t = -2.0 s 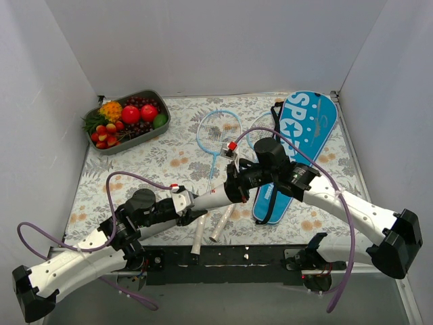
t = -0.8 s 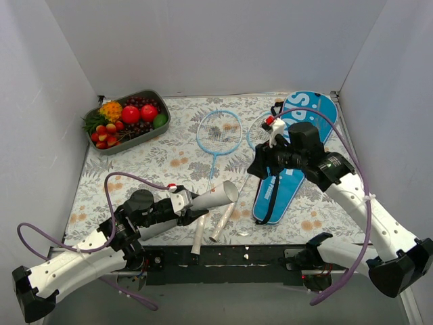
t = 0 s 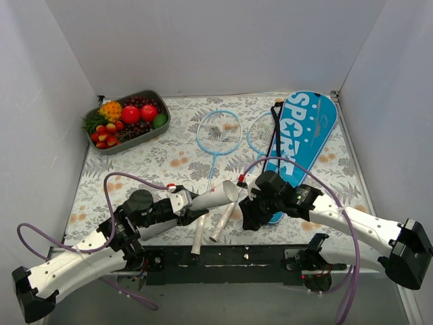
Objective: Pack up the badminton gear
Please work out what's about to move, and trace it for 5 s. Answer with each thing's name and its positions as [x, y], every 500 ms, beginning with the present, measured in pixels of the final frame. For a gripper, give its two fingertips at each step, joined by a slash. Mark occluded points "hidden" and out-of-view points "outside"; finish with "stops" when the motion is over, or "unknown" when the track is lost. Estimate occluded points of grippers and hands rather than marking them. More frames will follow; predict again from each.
clear plastic tube lid: [244, 230] hidden hidden hidden hidden hidden hidden [239, 172] [235, 179] [232, 185] [229, 189]
robot's right gripper: [243, 227]/[251, 218] [241, 236]/[245, 232] [237, 236]/[243, 230] [237, 238]/[242, 234] [239, 234]/[239, 234] [241, 210]/[241, 210] [251, 177]/[251, 177] [241, 168]/[241, 168] [233, 186]/[233, 186] [229, 196]/[229, 196] [226, 195]/[226, 195]

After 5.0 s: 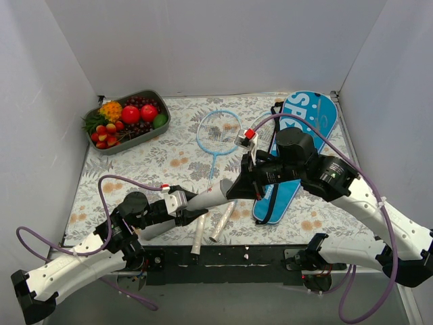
robot's left gripper: [205, 198]/[209, 209] [205, 199]/[208, 210] [204, 200]/[208, 211] [203, 201]/[207, 213] [203, 201]/[206, 212] [204, 199]/[207, 210] [204, 198]/[208, 210] [204, 199]/[207, 210] [203, 200]/[206, 211] [200, 201]/[204, 211] [199, 205]/[202, 215]
robot's right gripper: [226, 195]/[226, 195] [224, 196]/[224, 196] [222, 200]/[222, 200] [221, 207]/[221, 201] [220, 204]/[221, 198] [226, 193]/[228, 186] [229, 187]/[229, 186] [224, 184]/[224, 184] [218, 187]/[218, 187] [218, 187]/[218, 187] [225, 192]/[225, 192]

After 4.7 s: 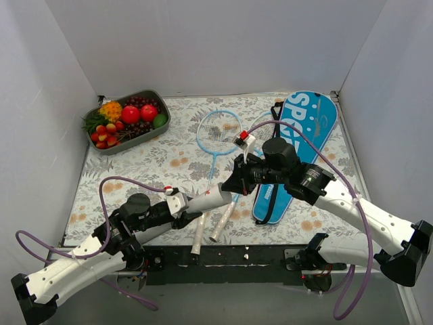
white shuttlecock tube: [183, 215] [183, 217] [185, 216] [175, 199] [164, 181] [155, 174] [154, 179] [158, 182] stops
clear plastic tube lid: [225, 193] [226, 198] [230, 196] [213, 171] [196, 145] [185, 129] hidden [176, 140] [181, 140] [179, 138] [178, 137]
robot's left gripper: [199, 202]/[203, 213] [199, 206]/[203, 217] [201, 204]/[204, 214] [188, 151]/[197, 158] [166, 135]/[175, 139] [164, 152]/[172, 156] [156, 150]/[176, 158] [149, 107]/[175, 112] [171, 144]/[193, 149] [181, 158]/[200, 162] [185, 165]/[203, 169]
robot's right gripper: [220, 188]/[220, 188] [225, 198]/[225, 198] [228, 203]/[230, 201] [247, 188]/[250, 185] [247, 195]/[250, 192] [248, 204]/[252, 200] [249, 207]/[255, 202] [255, 181]/[265, 178] [254, 161]/[265, 161] [258, 165]/[271, 165] [264, 169]/[271, 169]

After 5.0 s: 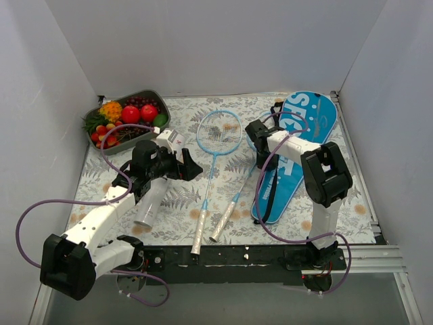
blue SPORT racket bag: [295, 150] [297, 150] [260, 122] [228, 143] [223, 157] [219, 160] [214, 161] [207, 158] stops
robot's left gripper: [185, 166]/[203, 169] [184, 167]/[202, 170] [183, 168]/[201, 171] [177, 164]/[196, 167] [172, 161]/[193, 163] [173, 162]/[194, 165] [173, 162]/[194, 165] [173, 164]/[194, 166] [191, 175]/[213, 182] [195, 195]/[216, 206] [197, 187]/[220, 198]
robot's right gripper: [267, 170]/[270, 170] [273, 165]/[273, 165] [257, 124]/[257, 124] [230, 144]/[230, 144] [229, 159]/[229, 159] [233, 176]/[233, 176] [212, 168]/[212, 168] [206, 173]/[216, 176] [236, 180]/[248, 182] [248, 195]/[261, 195] [250, 197]/[263, 197]

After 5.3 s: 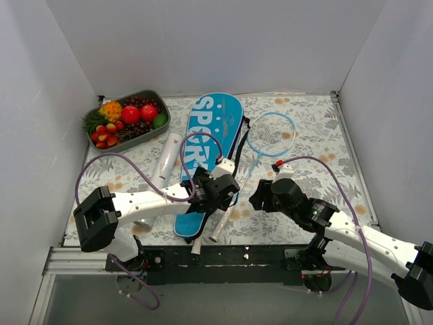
blue SPORT racket bag: [209, 160] [209, 160] [209, 160] [209, 160] [209, 160] [207, 159] [205, 155] [199, 148] [190, 142] [183, 138] [180, 135]
robot's left gripper: [198, 186]/[221, 197] [192, 186]/[213, 195] [196, 188]/[217, 197] [198, 189]/[214, 197] [201, 194]/[210, 198] [204, 194]/[207, 196] [199, 187]/[201, 188] [182, 164]/[184, 164] [162, 145]/[163, 144] [157, 129]/[158, 129] [154, 125]/[155, 125]
robot's right gripper: [250, 198]/[262, 198] [251, 199]/[260, 199] [251, 200]/[260, 200] [251, 201]/[260, 201] [251, 202]/[260, 202] [251, 202]/[260, 202] [246, 201]/[256, 200] [245, 170]/[257, 169] [248, 171]/[259, 171] [224, 176]/[234, 175] [208, 176]/[218, 174]

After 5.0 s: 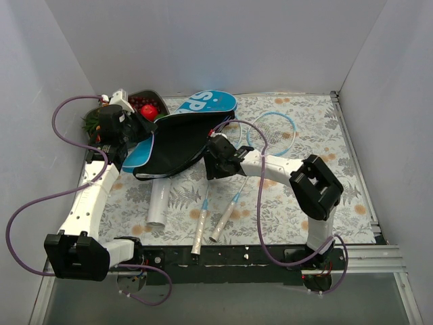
blue SPORT racket bag: [180, 135] [180, 136] [182, 136] [184, 137] [185, 137] [198, 137] [212, 143] [216, 154] [213, 163] [209, 165] [209, 165]
light blue badminton racket: [212, 173] [214, 174] [224, 176] [238, 178] [255, 185] [270, 190] [264, 201] [246, 196] [235, 181] [221, 163] [231, 168]
light blue badminton racket: [252, 169] [252, 169] [262, 169] [277, 168] stops
robot's left gripper: [154, 125]/[155, 125] [156, 129]/[157, 128] [157, 129]/[158, 128] [161, 131]/[162, 130] [160, 129]/[161, 128] [179, 134]/[180, 133] [205, 145]/[207, 145] [210, 171]/[211, 171] [209, 192]/[210, 192] [212, 194]/[213, 194] [213, 196]/[214, 196]
robot's right gripper: [208, 176]/[219, 174] [208, 177]/[218, 176] [218, 175]/[218, 175] [238, 179]/[238, 179] [254, 183]/[254, 183] [273, 191]/[273, 191] [265, 203]/[265, 203] [248, 202]/[248, 202] [234, 181]/[234, 181] [222, 160]/[222, 160] [231, 168]/[231, 168]

